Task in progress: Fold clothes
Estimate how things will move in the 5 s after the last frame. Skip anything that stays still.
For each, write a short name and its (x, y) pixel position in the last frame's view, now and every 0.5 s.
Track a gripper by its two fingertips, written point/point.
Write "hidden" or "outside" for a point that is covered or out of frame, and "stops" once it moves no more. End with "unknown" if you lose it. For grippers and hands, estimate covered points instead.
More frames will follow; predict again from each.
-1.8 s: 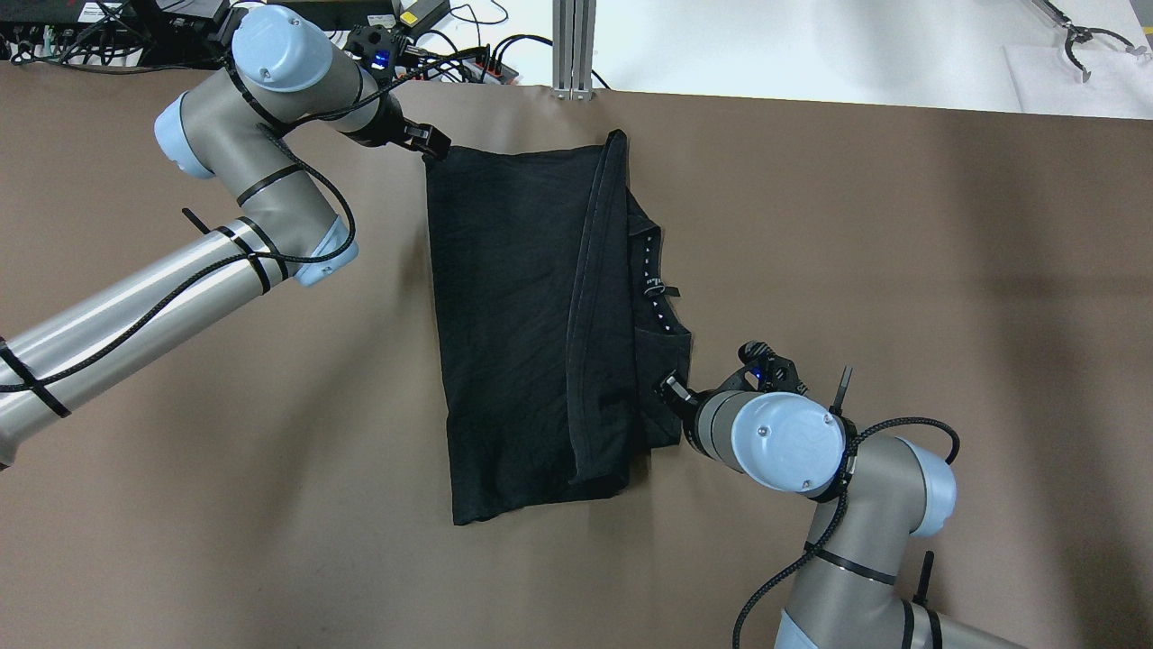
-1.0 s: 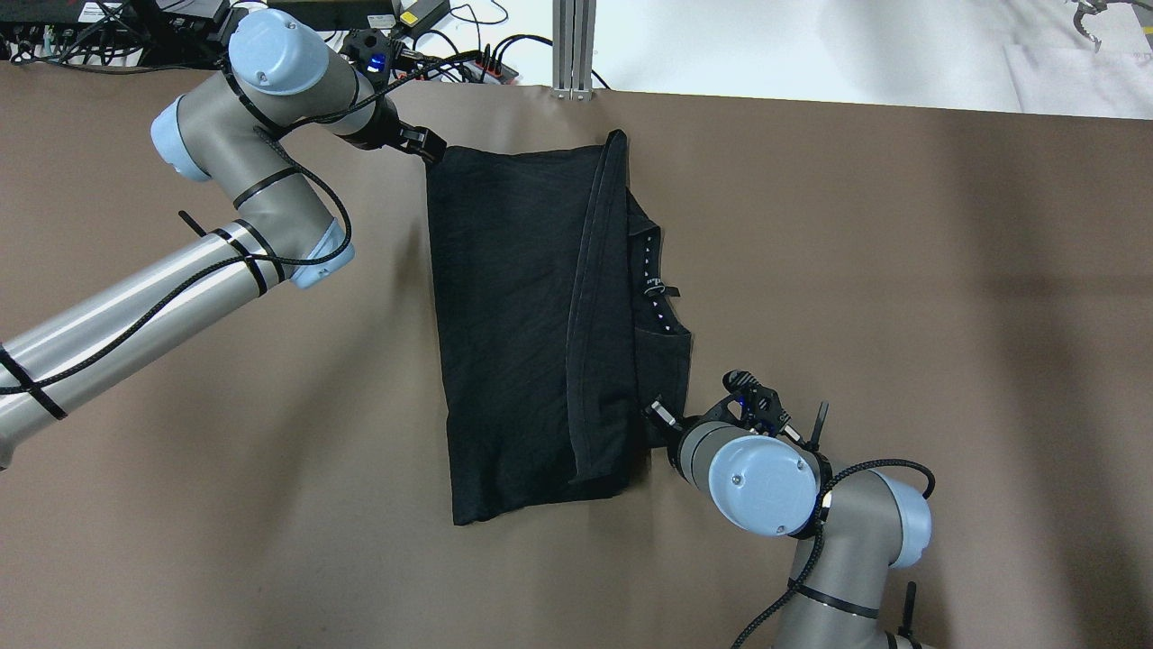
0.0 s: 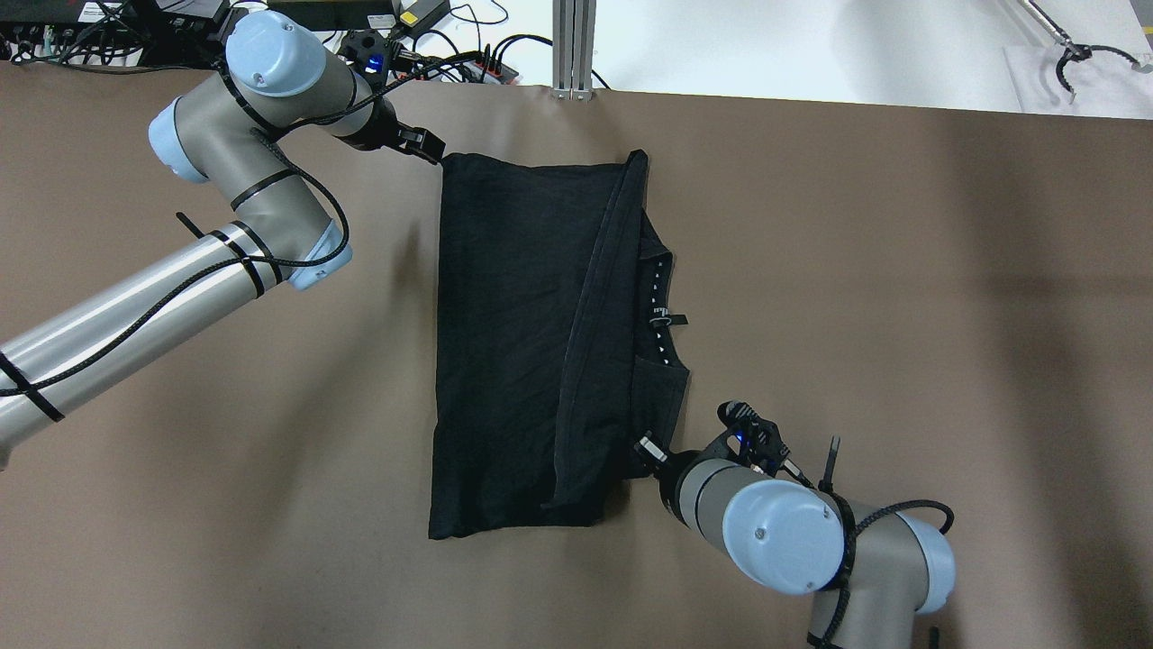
black t-shirt: (550, 343) (566, 373) (569, 379) (569, 379) (569, 379) (569, 379) (569, 379) (570, 379) (573, 387) (576, 394) (580, 402)
robot's left gripper: (383, 144)/(435, 159) (383, 148)/(434, 163) (384, 149)/(435, 163) (383, 150)/(435, 164) (381, 151)/(433, 166) (375, 156)/(427, 169) (365, 163)/(417, 176) (366, 165)/(417, 178) (372, 170)/(424, 183) stops
robot's right gripper: (660, 481)/(661, 482) (681, 505)/(683, 506) (655, 472)/(698, 497) (598, 465)/(669, 475) (580, 503)/(638, 472) (561, 550)/(603, 511) (564, 564)/(598, 531) (589, 548)/(589, 548) (608, 536)/(609, 535) (670, 542)/(671, 541) (698, 594)/(699, 594)

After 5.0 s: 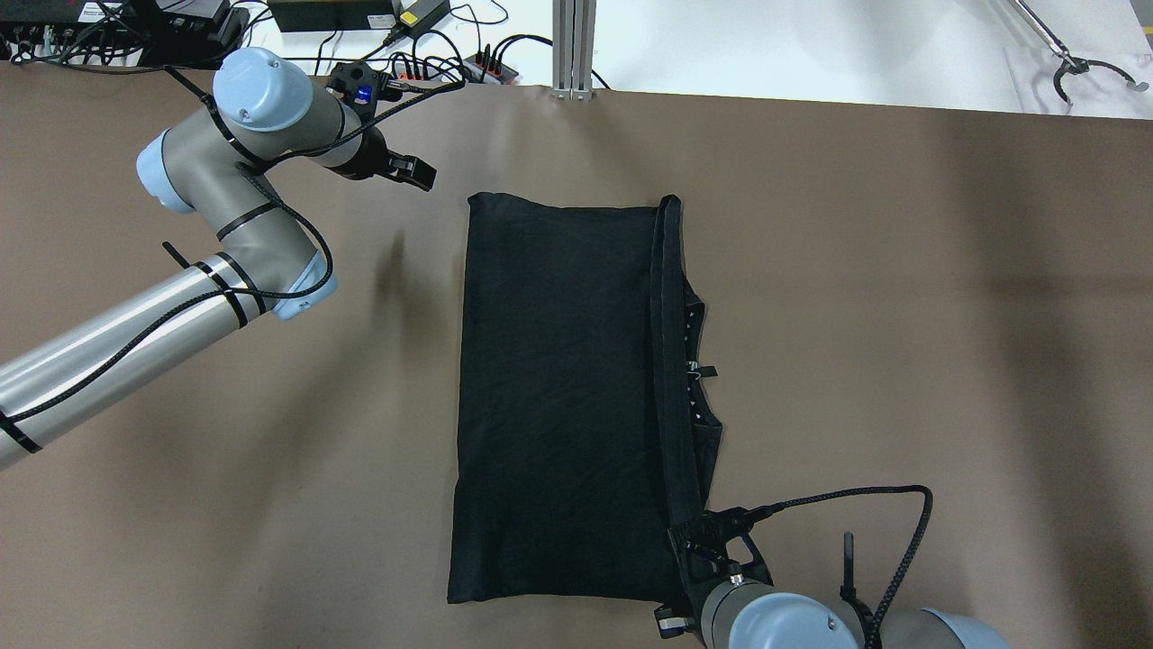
robot's right gripper: (700, 595)/(700, 595) (677, 588)/(713, 579) (641, 485)/(708, 471) (648, 421)/(711, 410) (663, 421)/(724, 410) (691, 411)/(750, 396) (752, 401)/(811, 382) (698, 410)/(761, 396) (657, 500)/(717, 482) (684, 533)/(727, 513) (694, 543)/(726, 527)

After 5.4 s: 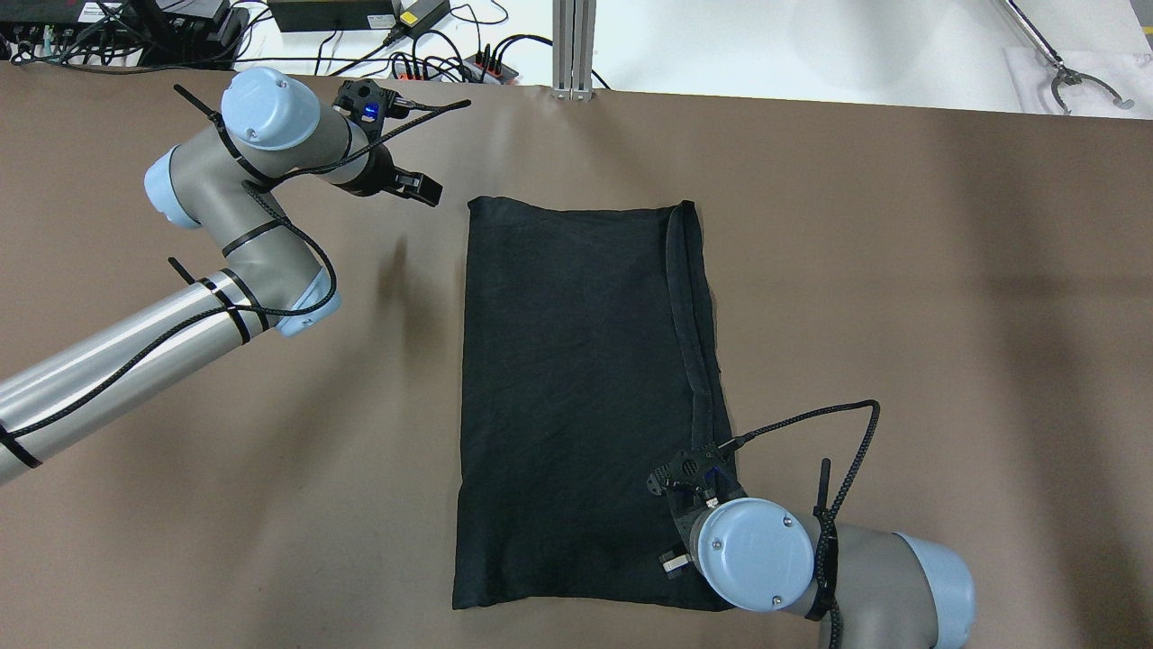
black t-shirt: (591, 409) (591, 409) (594, 412) (609, 424) stops
robot's right gripper: (698, 545)/(720, 534) (712, 537)/(713, 537) (753, 537)/(754, 537) (761, 553)/(770, 550) (702, 506)/(764, 488) (708, 467)/(768, 443) (721, 460)/(779, 436) (768, 429)/(826, 404) (774, 412)/(833, 387) (705, 365)/(763, 346) (693, 336)/(749, 320)

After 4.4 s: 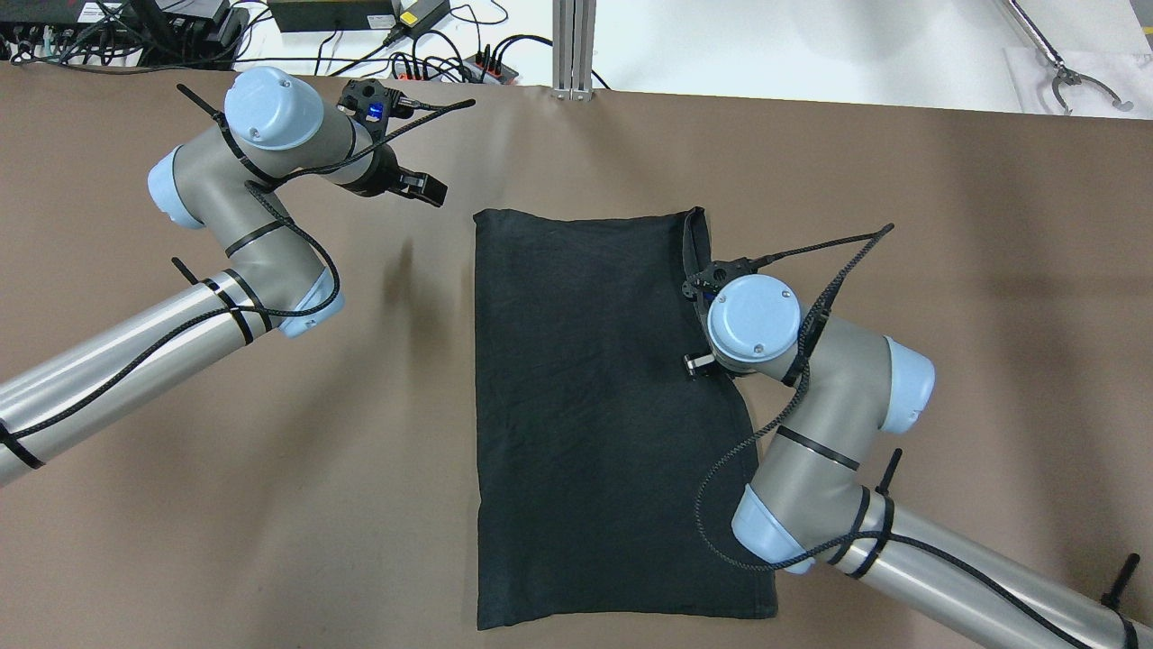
black t-shirt: (612, 424) (612, 424) (612, 424) (612, 424) (612, 424) (612, 424) (612, 424) (609, 422) (562, 386) (548, 375) (548, 375)
robot's left gripper: (388, 187)/(439, 200) (391, 189)/(442, 202) (392, 189)/(443, 202) (395, 192)/(446, 204) (423, 269)/(475, 273) (445, 302)/(497, 301) (466, 315)/(502, 313) (494, 322)/(496, 322) (453, 277)/(455, 277) (435, 258)/(444, 258) (371, 261)/(421, 255)
robot's right gripper: (715, 373)/(773, 353) (691, 341)/(748, 324) (731, 292)/(787, 278) (769, 270)/(826, 253) (753, 266)/(810, 255) (751, 265)/(809, 254) (750, 265)/(808, 253) (751, 264)/(809, 252) (752, 265)/(810, 254) (760, 271)/(819, 259) (739, 290)/(800, 297)

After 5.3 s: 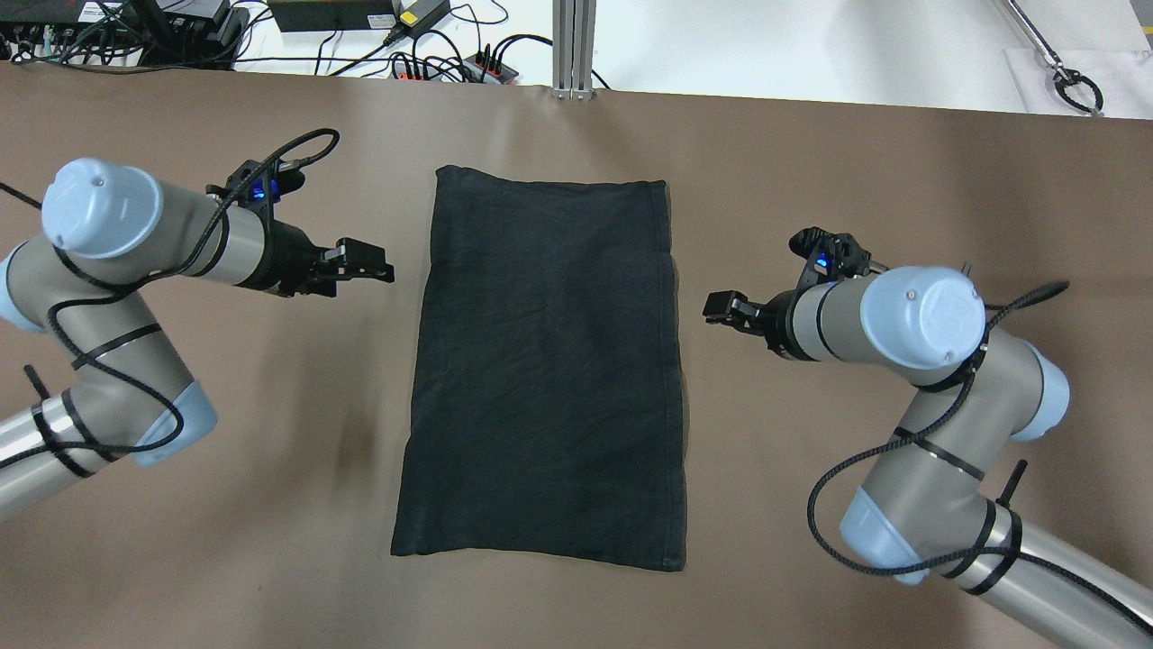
metal reacher grabber tool: (1059, 63) (1059, 63) (1059, 63) (1059, 63) (1059, 63) (1059, 63) (1066, 64) (1117, 13) hidden hidden hidden
robot's left gripper: (342, 286)/(395, 273) (354, 390)/(406, 369) (371, 492)/(422, 464) (384, 547)/(433, 514) (399, 554)/(442, 523) (394, 545)/(436, 514) (399, 537)/(439, 507) (427, 512)/(428, 511) stops
robot's right gripper: (715, 316)/(772, 339) (681, 375)/(726, 418) (687, 401)/(723, 452) (696, 399)/(731, 450) (700, 397)/(736, 449) (701, 397)/(735, 448) (701, 397)/(735, 448) (697, 400)/(732, 452) (667, 443)/(703, 496) (643, 453)/(676, 509) (625, 451)/(657, 506)

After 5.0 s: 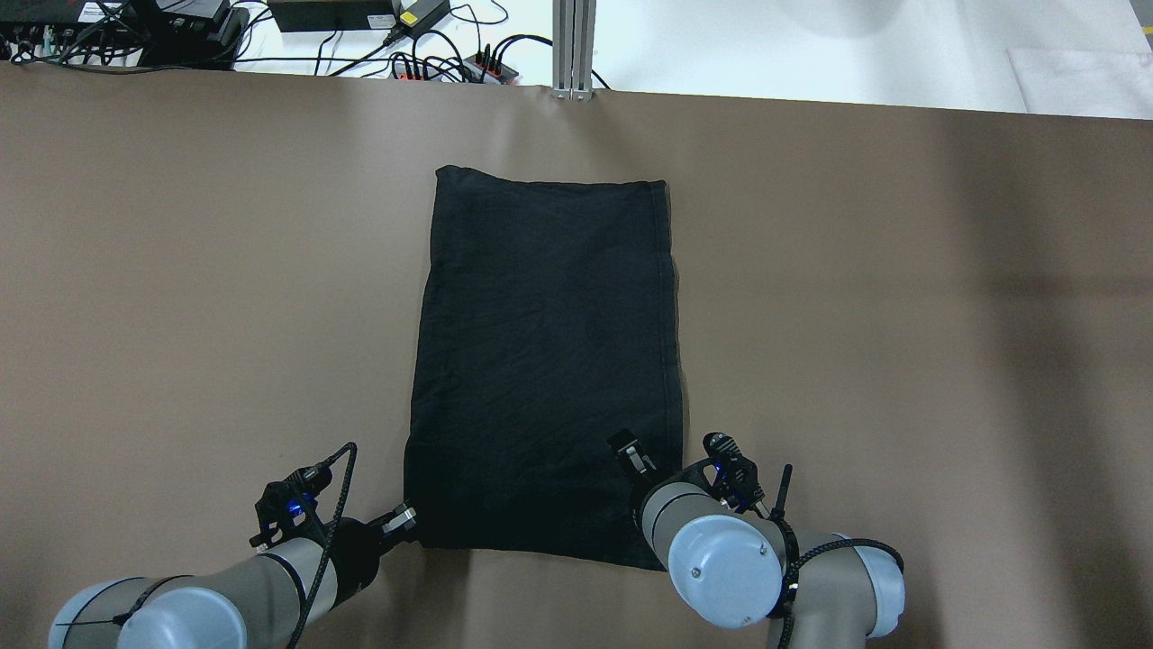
black t-shirt: (548, 375) (548, 375) (548, 373) (548, 370) (546, 366) (548, 390) (560, 412) (574, 402) (580, 382) (582, 355) (580, 327)
robot's left gripper: (428, 510)/(429, 509) (427, 511)/(428, 509) (426, 511)/(428, 510) (427, 511)/(428, 510) (426, 510)/(428, 509) (430, 506)/(432, 505) (429, 510)/(430, 509) (463, 402)/(465, 401) (490, 314)/(492, 312) (507, 235)/(509, 234) (496, 178)/(498, 177)
robot's right gripper: (625, 451)/(657, 506) (621, 452)/(652, 506) (609, 449)/(638, 502) (607, 446)/(633, 495) (610, 465)/(616, 475) (612, 478)/(614, 482) (620, 560)/(623, 564) (643, 519)/(647, 523) (660, 430)/(664, 434) (681, 346)/(684, 349) (659, 275)/(663, 279)

